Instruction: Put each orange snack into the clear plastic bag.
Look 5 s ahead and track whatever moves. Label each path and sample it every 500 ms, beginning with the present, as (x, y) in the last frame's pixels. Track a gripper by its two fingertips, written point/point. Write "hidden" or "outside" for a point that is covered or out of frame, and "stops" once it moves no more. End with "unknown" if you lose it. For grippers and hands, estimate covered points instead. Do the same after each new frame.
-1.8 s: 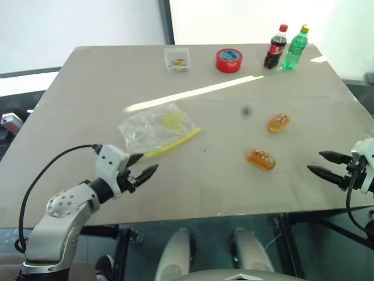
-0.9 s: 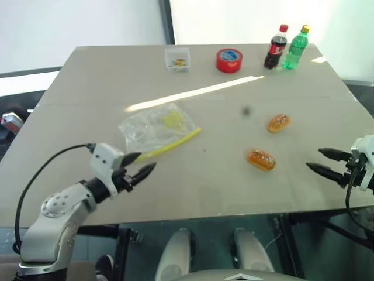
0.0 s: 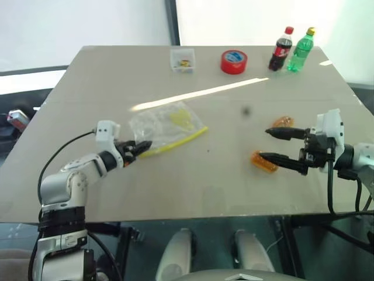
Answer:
clear plastic bag with yellow zipper: (167, 128) (185, 133) (196, 135) (196, 137) (193, 137) (192, 137) (190, 139) (189, 140) (190, 136) (194, 124) (199, 110)
left gripper: (148, 142)/(153, 142) (164, 149)/(168, 150) (182, 145)/(185, 146) (180, 146)/(183, 147) (179, 148)/(182, 149) (179, 149)/(182, 150) (180, 150)/(183, 151) (180, 152)/(183, 153) (176, 146)/(180, 148) (177, 134)/(183, 138) (183, 121)/(192, 130)
right gripper: (265, 131)/(258, 154) (254, 131)/(245, 152) (220, 128)/(216, 148) (221, 135)/(219, 154) (222, 135)/(222, 148) (223, 135)/(223, 146) (220, 134)/(221, 145) (218, 134)/(220, 143) (219, 133)/(220, 137) (220, 123)/(221, 126) (220, 110)/(221, 112)

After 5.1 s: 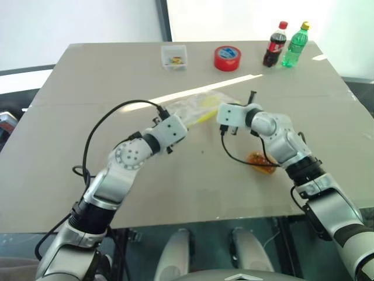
clear plastic bag with yellow zipper: (199, 110) (199, 110) (198, 110) (196, 111) (195, 113) (195, 117) (195, 118) (199, 115) (201, 114) (200, 114) (205, 115)
orange bread snack with sprinkles: (261, 163) (262, 163) (260, 162) (261, 161) (260, 160) (261, 160) (264, 158) (268, 159) (269, 158) (262, 150) (247, 134)
left gripper: (182, 121)/(190, 128) (189, 123)/(191, 125) (188, 123)/(190, 125) (187, 124)/(189, 126) (188, 127)/(191, 129) (193, 129)/(195, 131) (194, 129)/(196, 131) (192, 128)/(194, 130) (191, 128)/(193, 130) (191, 128)/(193, 131) (195, 130)/(198, 132)
right gripper: (219, 109)/(220, 112) (218, 109)/(218, 112) (216, 112)/(214, 117) (213, 114)/(210, 118) (211, 116)/(209, 118) (207, 119)/(206, 122) (211, 112)/(207, 131) (239, 118)/(232, 144) (265, 138)/(259, 163) (266, 145)/(262, 160) (249, 131)/(247, 140)

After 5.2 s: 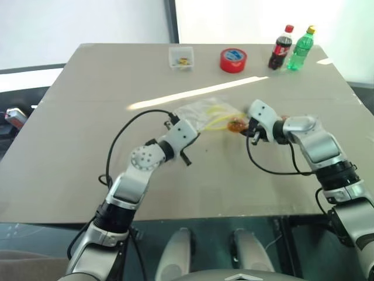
clear plastic bag with yellow zipper: (208, 116) (207, 118) (206, 122) (207, 120) (209, 119) (208, 119) (207, 119) (207, 119) (204, 118) (200, 117) (203, 116)
orange bread snack with sprinkles: (239, 126) (229, 123) (218, 120) (216, 118) (218, 120) (216, 122) (216, 122) (214, 121) (209, 118) (200, 117) (204, 118)
orange bread snack with sprinkles: (282, 125) hidden hidden hidden (278, 124) (276, 124) (264, 123) (242, 123) (218, 120) (209, 113) (213, 115)
left gripper: (198, 131)/(200, 133) (205, 134)/(207, 136) (213, 137)/(215, 139) (212, 134)/(215, 136) (207, 127)/(210, 129) (206, 128)/(209, 129) (204, 127)/(207, 129) (205, 127)/(207, 129) (208, 128)/(211, 130) (213, 130)/(216, 132) (214, 126)/(217, 128)
right gripper: (241, 124)/(239, 132) (232, 121)/(230, 129) (221, 117)/(220, 125) (240, 114)/(237, 126) (275, 114)/(268, 135) (276, 113)/(275, 129) (266, 117)/(265, 127) (245, 119)/(245, 127) (222, 117)/(222, 125) (212, 109)/(213, 118) (221, 109)/(222, 125)

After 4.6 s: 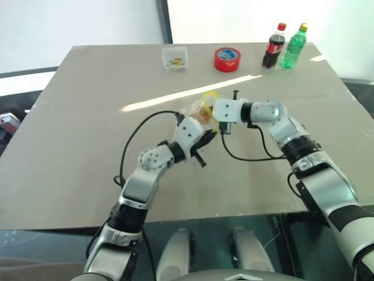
clear plastic bag with yellow zipper: (199, 116) (204, 116) (209, 117) (212, 118) (218, 117) (245, 112) (245, 123) (243, 131) (240, 132) stops
orange bread snack with sprinkles: (199, 116) (205, 118) (211, 121) (214, 120) (222, 119) (248, 122) (249, 129) (250, 135) (249, 136) stops
orange bread snack with sprinkles: (207, 113) (214, 115) (221, 118) (223, 116) (230, 113) (261, 112) (258, 120) (257, 131) (256, 139) stops
left gripper: (215, 130)/(218, 132) (214, 125)/(217, 127) (212, 121)/(216, 123) (211, 121)/(215, 123) (213, 119)/(216, 120) (229, 108)/(233, 110) (223, 119)/(226, 121) (219, 126)/(222, 128) stops
right gripper: (210, 107)/(212, 119) (224, 110)/(225, 127) (238, 112)/(238, 134) (233, 115)/(232, 130) (238, 115)/(237, 120) (271, 107)/(271, 116) (282, 110)/(283, 122) (282, 110)/(284, 123) (244, 108)/(244, 123) (220, 114)/(219, 128) (219, 119)/(218, 128)

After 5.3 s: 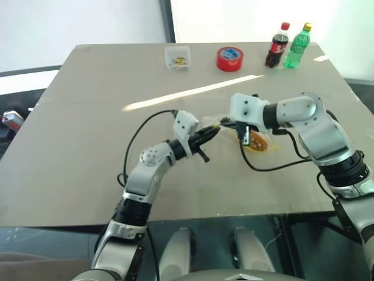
clear plastic bag with yellow zipper: (240, 133) (239, 133) (239, 133) (239, 133) (239, 133) (239, 133) (240, 133) (239, 128) (236, 124) (234, 119) (226, 121)
orange bread snack with sprinkles: (250, 138) (249, 139) (249, 139) (249, 139) (249, 139) (249, 139) (250, 140) (248, 134) (244, 127) (239, 119) (237, 115)
orange bread snack with sprinkles: (256, 141) (254, 142) (254, 141) (254, 141) (254, 142) (254, 142) (255, 144) (254, 137) (250, 129) (246, 121) (241, 123)
left gripper: (217, 126)/(220, 128) (217, 126)/(220, 128) (217, 126)/(220, 128) (217, 126)/(220, 128) (217, 126)/(220, 128) (217, 127)/(220, 128) (216, 127)/(219, 129) (212, 122)/(215, 124) (209, 118)/(212, 120) (206, 114)/(209, 117) (192, 129)/(200, 136)
right gripper: (220, 121)/(220, 124) (221, 117)/(221, 131) (218, 113)/(220, 129) (218, 121)/(220, 125) (218, 122)/(219, 126) (219, 123)/(220, 126) (222, 125)/(223, 128) (234, 121)/(235, 124) (249, 118)/(250, 121) (264, 115)/(264, 117) (267, 126)/(263, 138)

